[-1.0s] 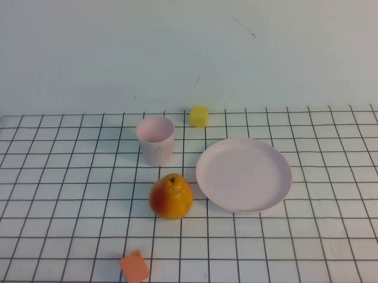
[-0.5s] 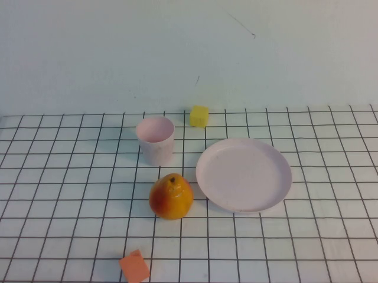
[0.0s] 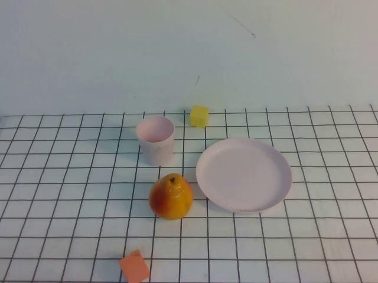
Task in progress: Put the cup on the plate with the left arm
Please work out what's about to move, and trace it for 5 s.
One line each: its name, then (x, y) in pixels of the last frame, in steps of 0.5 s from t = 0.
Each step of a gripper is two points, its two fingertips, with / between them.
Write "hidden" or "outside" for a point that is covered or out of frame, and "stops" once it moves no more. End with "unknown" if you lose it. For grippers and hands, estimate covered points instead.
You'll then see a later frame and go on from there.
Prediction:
robot's left gripper: outside outside outside outside outside outside outside outside (12, 97)/(13, 97) (86, 95)/(108, 96) (134, 117)/(154, 121)

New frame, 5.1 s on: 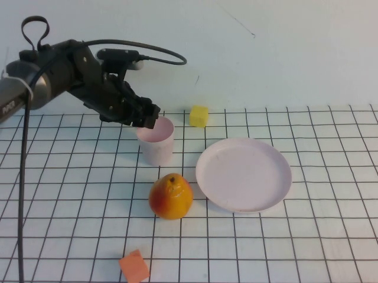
pink cup: (156, 141) (185, 141) (214, 140) (233, 152) (246, 164) stops
robot's left gripper: (135, 122)/(154, 125) (148, 142)/(149, 142) (195, 126)/(196, 127) (231, 157)/(232, 158) (226, 113)/(240, 123) outside outside outside (34, 185)/(34, 186) outside outside

